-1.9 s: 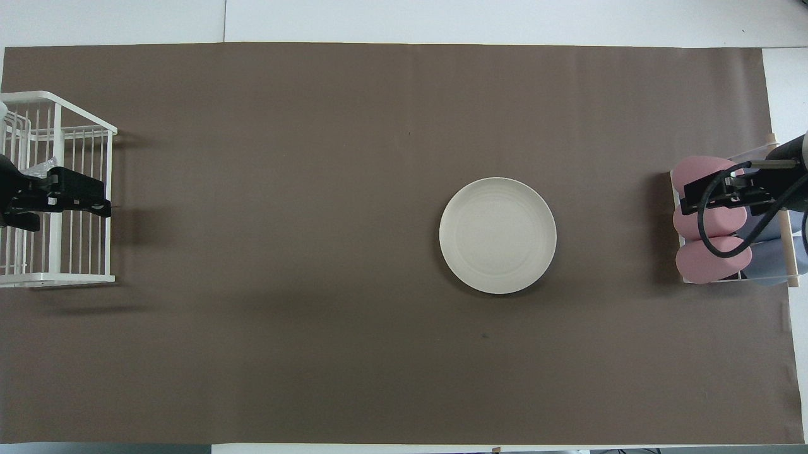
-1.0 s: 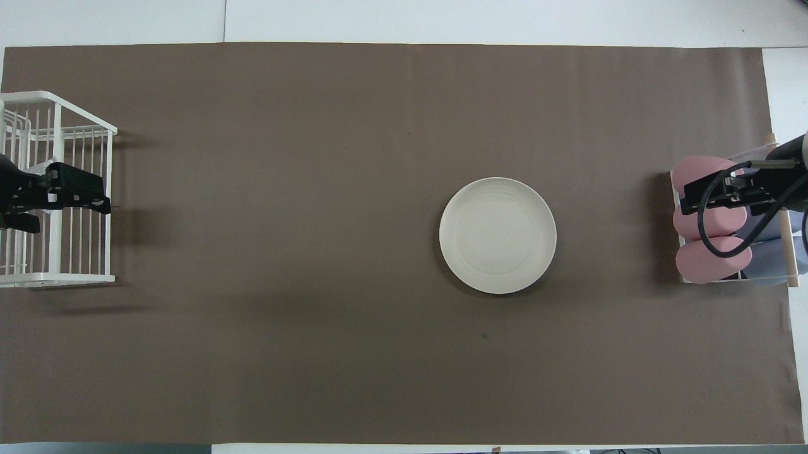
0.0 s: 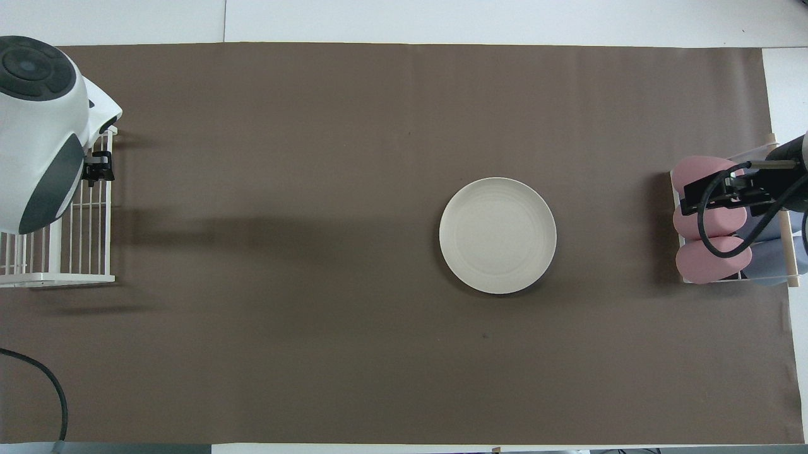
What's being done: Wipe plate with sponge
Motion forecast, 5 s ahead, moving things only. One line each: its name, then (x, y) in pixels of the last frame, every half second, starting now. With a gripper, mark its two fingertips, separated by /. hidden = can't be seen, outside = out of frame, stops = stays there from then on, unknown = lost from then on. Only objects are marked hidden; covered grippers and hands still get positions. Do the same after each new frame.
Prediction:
silver mesh sponge: hidden hidden hidden hidden hidden hidden (121, 190) (169, 180) (211, 184) (286, 209) (328, 223)
robot's left gripper: (84, 180)/(12, 177) (84, 189)/(17, 178) (77, 190)/(25, 181) (57, 189)/(33, 184) (44, 186)/(40, 185) (13, 166)/(9, 165) (108, 180)/(105, 180) (153, 168)/(151, 170) (218, 177)/(217, 179) (265, 205)/(265, 206) (307, 225)/(307, 226)
robot's right gripper: (750, 209)/(685, 208) (725, 220)/(659, 203) (673, 222)/(619, 182) (630, 229)/(588, 179) (577, 236)/(548, 177) (503, 244)/(483, 183) (438, 236)/(423, 176) (395, 239)/(382, 179) (381, 238)/(368, 178) (375, 236)/(363, 175) (373, 233)/(360, 173)

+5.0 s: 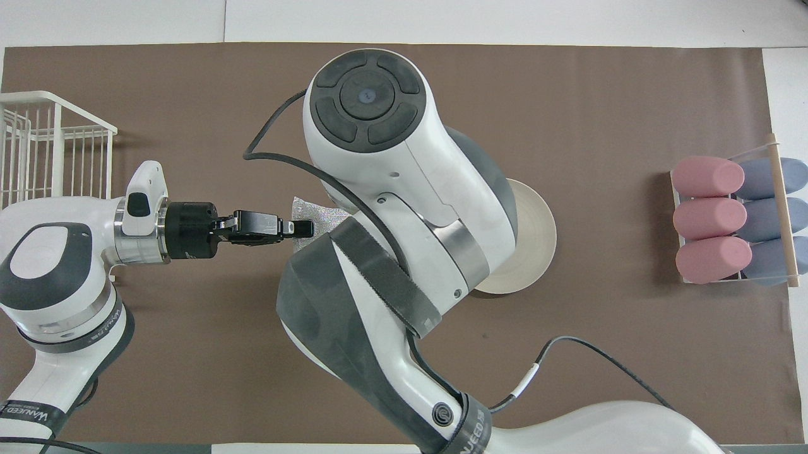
silver mesh sponge: (331, 224) (333, 222) (341, 224) (341, 224) (342, 224) (346, 224) (367, 213) (458, 207) (500, 225) (531, 233) (514, 231)
robot's left gripper: (308, 226)/(308, 227) (319, 220)/(319, 221) (317, 217)/(317, 218) (317, 217)/(317, 217) (318, 218)/(318, 218) (320, 220)/(321, 221) (305, 213)/(313, 225) (294, 224)/(293, 235) (249, 222)/(226, 232) (221, 230)/(172, 233) (164, 249)/(101, 245)
robot's right gripper: (373, 233)/(360, 173) (367, 233)/(354, 175) (358, 251)/(344, 192) (353, 259)/(338, 202) (356, 243)/(347, 208) (354, 228)/(352, 218) (408, 200)/(406, 193) (479, 196)/(475, 191) (515, 221)/(510, 218) (535, 224)/(530, 221) (521, 224)/(518, 219)

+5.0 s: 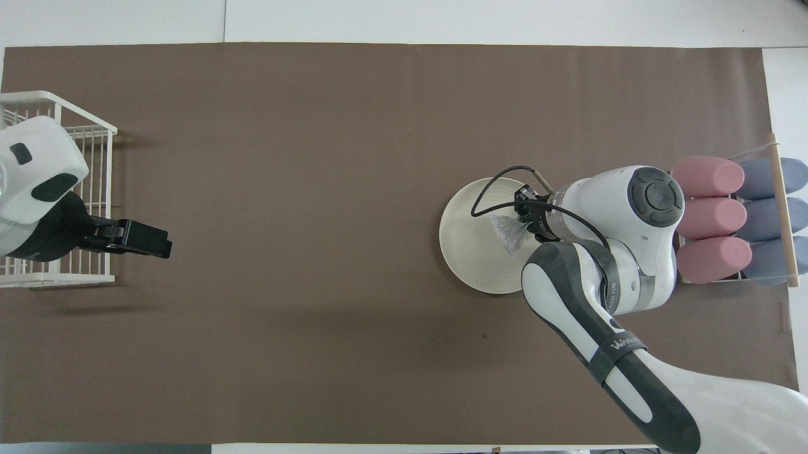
silver mesh sponge: (513, 231) (501, 231) (474, 233) (457, 237) (468, 230) (502, 225) (504, 225) (468, 233) (467, 235) (504, 226) (509, 228)
robot's left gripper: (159, 249)/(95, 245) (123, 247)/(53, 243) (104, 244)/(33, 243) (92, 241)/(20, 243) (85, 241)/(13, 244) (19, 252)/outside (14, 289)/outside stops
robot's right gripper: (520, 224)/(517, 220) (512, 221)/(510, 216) (478, 232)/(477, 227) (463, 235)/(462, 230) (491, 226)/(490, 221) (522, 223)/(521, 218) (502, 228)/(501, 223) (463, 239)/(463, 234) (482, 231)/(481, 226) (522, 228)/(521, 223) (516, 233)/(515, 228)

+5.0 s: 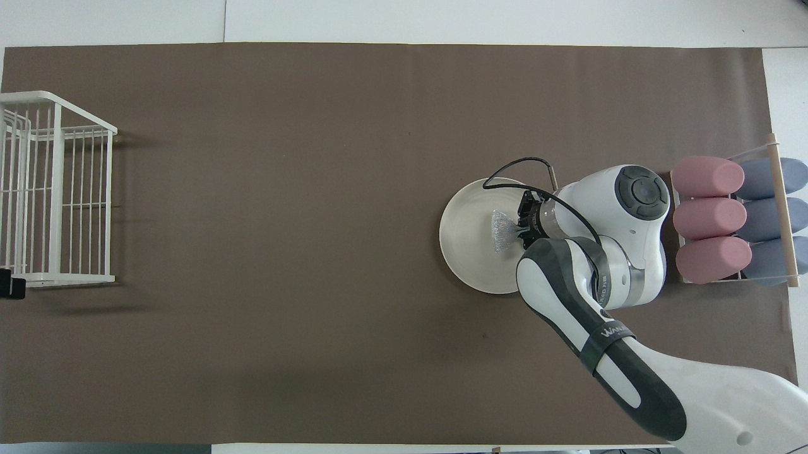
silver mesh sponge: (510, 228) (478, 226) (440, 218) (381, 227) (364, 234) stops
robot's left gripper: (14, 290)/outside (14, 290)/outside (16, 294)/outside (24, 313)/outside (73, 307)/(10, 315) (184, 255)/(158, 275) (255, 222)/(248, 241) (341, 229)/(335, 250) (350, 233)/(342, 250) (339, 234)/(332, 248) (341, 237)/(337, 244)
robot's right gripper: (517, 233)/(516, 228) (473, 227)/(472, 221) (431, 220)/(431, 214) (393, 234)/(393, 226) (376, 242)/(377, 235) stops

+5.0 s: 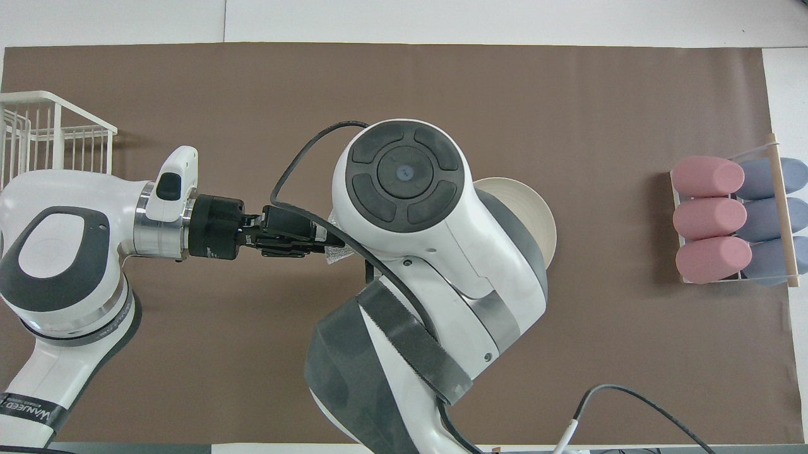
silver mesh sponge: (360, 232) (361, 232) (363, 232) (363, 232) (352, 232) (318, 226) (259, 228) (167, 229) hidden hidden hidden
robot's left gripper: (341, 237)/(337, 245) (342, 240)/(341, 242) (342, 241)/(341, 242) (341, 240)/(340, 241) (327, 242)/(327, 243) (293, 231)/(291, 232) (249, 233)/(246, 234) (165, 239)/(161, 239) (51, 230)/(46, 230) outside (9, 170)/(5, 169)
robot's right gripper: (374, 238)/(374, 231) (374, 239)/(374, 231) (375, 239)/(375, 229) (384, 252)/(385, 199) (445, 223)/(442, 162) (534, 190)/(515, 132) (660, 165)/(617, 124) (752, 165)/(693, 158) (776, 161)/(713, 156) (789, 183)/(723, 178) (800, 213)/(733, 207)

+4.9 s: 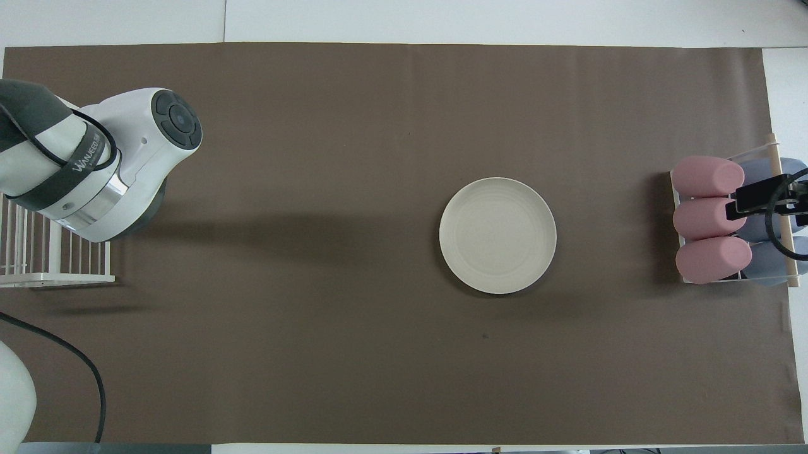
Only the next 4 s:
robot's left gripper: (3, 171)/outside (34, 174)/(29, 174) (44, 176)/(31, 175) (77, 179)/(14, 172) (97, 160)/(27, 165) (80, 132)/(13, 154) (59, 176)/outside (82, 213)/(14, 228) (84, 202)/(17, 218)

